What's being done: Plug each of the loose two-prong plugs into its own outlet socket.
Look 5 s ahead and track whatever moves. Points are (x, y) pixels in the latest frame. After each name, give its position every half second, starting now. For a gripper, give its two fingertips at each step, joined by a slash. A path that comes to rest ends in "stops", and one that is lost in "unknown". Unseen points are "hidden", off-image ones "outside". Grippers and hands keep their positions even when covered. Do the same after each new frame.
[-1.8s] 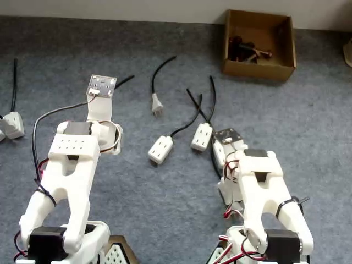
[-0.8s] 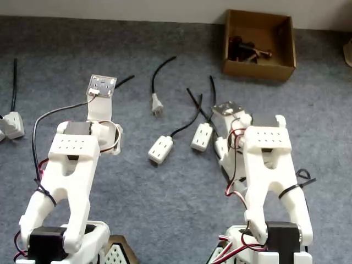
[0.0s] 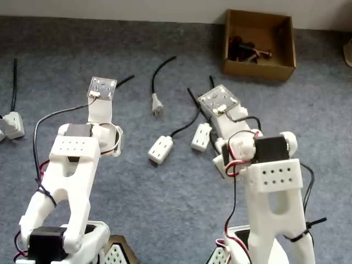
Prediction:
white two-prong plug with black cord: (219, 162) (208, 149) (188, 144) (185, 140) (185, 141) (177, 143) (154, 141) hidden hidden hidden (175, 149)
left gripper: (98, 140)/(109, 141) (98, 140)/(109, 141) (102, 141)/(113, 143) (111, 141)/(121, 144) (122, 142)/(131, 146) (144, 150)/(150, 156) (151, 151)/(157, 157) (149, 141)/(153, 147) (150, 139)/(155, 144) (151, 137)/(156, 142) (152, 135)/(157, 140)
right gripper: (223, 177)/(230, 173) (215, 166)/(222, 161) (195, 162)/(202, 156) (193, 159)/(199, 153) (193, 159)/(199, 154) (183, 161)/(190, 156) (164, 161)/(170, 155) (171, 169)/(176, 164) (173, 169)/(179, 165) (176, 170)/(182, 165) (178, 166)/(184, 162)

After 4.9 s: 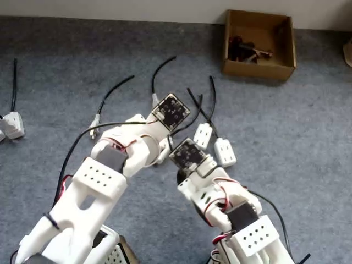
white two-prong plug with black cord: (174, 153) (178, 130) (181, 110) (184, 96) (186, 94) (186, 96) (184, 99) (184, 99) (185, 94) (184, 95) (182, 97)
left gripper: (152, 135)/(157, 140) (153, 134)/(158, 138) (160, 135)/(164, 140) (168, 138)/(171, 142) (167, 137)/(170, 141) (154, 130)/(158, 134) (143, 123)/(147, 127) (146, 126)/(150, 129) (165, 134)/(168, 138) (174, 136)/(177, 140) (169, 134)/(172, 137)
right gripper: (178, 170)/(184, 166) (179, 150)/(186, 147) (178, 132)/(186, 130) (177, 117)/(185, 115) (177, 114)/(185, 113) (176, 116)/(184, 114) (174, 119)/(183, 117) (174, 119)/(183, 117) (173, 113)/(182, 112) (173, 114)/(181, 113) (172, 116)/(180, 115)

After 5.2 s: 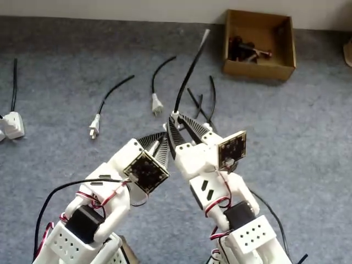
white two-prong plug with black cord: (180, 97) (179, 97) (177, 97) (176, 97) (177, 108) (179, 120) (180, 133) (186, 130) (192, 127) (193, 123) (192, 119)
left gripper: (164, 132)/(168, 135) (166, 135)/(169, 137) (165, 133)/(168, 136) (164, 132)/(167, 135) (159, 127)/(163, 130) (154, 121)/(158, 124) (149, 115)/(153, 118) (128, 117)/(133, 119) (107, 118)/(113, 120) (82, 122)/(88, 123) (62, 127)/(69, 127)
right gripper: (171, 117)/(179, 115) (169, 117)/(178, 116) (167, 117)/(176, 116) (165, 117)/(174, 116) (164, 120)/(173, 118) (163, 124)/(171, 120) (162, 127)/(170, 123) (168, 125)/(176, 121) (175, 122)/(182, 119) (176, 123)/(183, 120) (174, 129)/(183, 127)

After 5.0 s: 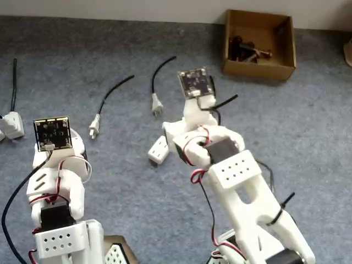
white two-prong plug with black cord: (192, 119) (190, 119) (187, 126) (183, 127) (187, 124) (187, 123) (185, 123) stops
right gripper: (174, 129)/(183, 127) (174, 133)/(182, 132) (169, 137)/(178, 138) (166, 139)/(174, 140) (169, 135)/(177, 137) (170, 134)/(178, 136) (167, 135)/(175, 136) (164, 136)/(173, 138) stops

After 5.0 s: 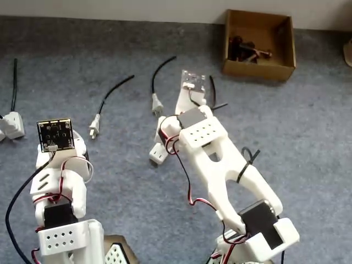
white two-prong plug with black cord: (183, 125) (177, 125) (173, 126) (170, 126) (167, 127) stops
left gripper: (65, 129)/(71, 129) (65, 129)/(71, 129) (65, 129)/(72, 129) (65, 129)/(72, 129) (65, 129)/(72, 129) (65, 129)/(72, 129) (67, 129)/(74, 129) (83, 128)/(89, 129) (108, 127)/(114, 130) (132, 131)/(144, 140) (144, 136)/(164, 153)
right gripper: (165, 137)/(173, 139) (160, 138)/(168, 140) (158, 140)/(167, 140) (157, 141)/(165, 141) (155, 143)/(163, 142) (153, 142)/(166, 139) (161, 139)/(176, 135) (182, 141)/(196, 139) (211, 148)/(225, 148) (232, 151)/(246, 153) (240, 153)/(253, 156)

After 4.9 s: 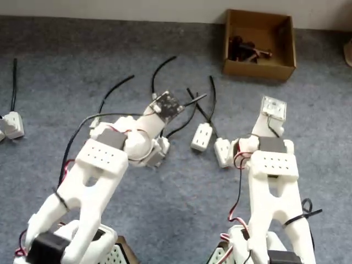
white two-prong plug with black cord: (167, 126) (167, 126) (167, 123) (169, 122) (167, 122) (165, 118) (135, 98) (86, 82) (45, 85) (29, 87) (23, 89)
white outlet socket with black cord: (166, 142) (166, 142) (166, 141) (165, 140) (164, 138) (163, 135) (134, 117) (89, 102) (54, 104) (40, 105) (35, 107)
left gripper: (143, 136)/(163, 152) (146, 138)/(167, 153) (148, 142)/(166, 157) (149, 143)/(163, 157) (148, 141)/(159, 155) (147, 138)/(158, 151) (119, 121)/(132, 131) (76, 109)/(92, 113) (44, 114)/(60, 113) (30, 116)/(47, 114) (24, 118)/(45, 115)

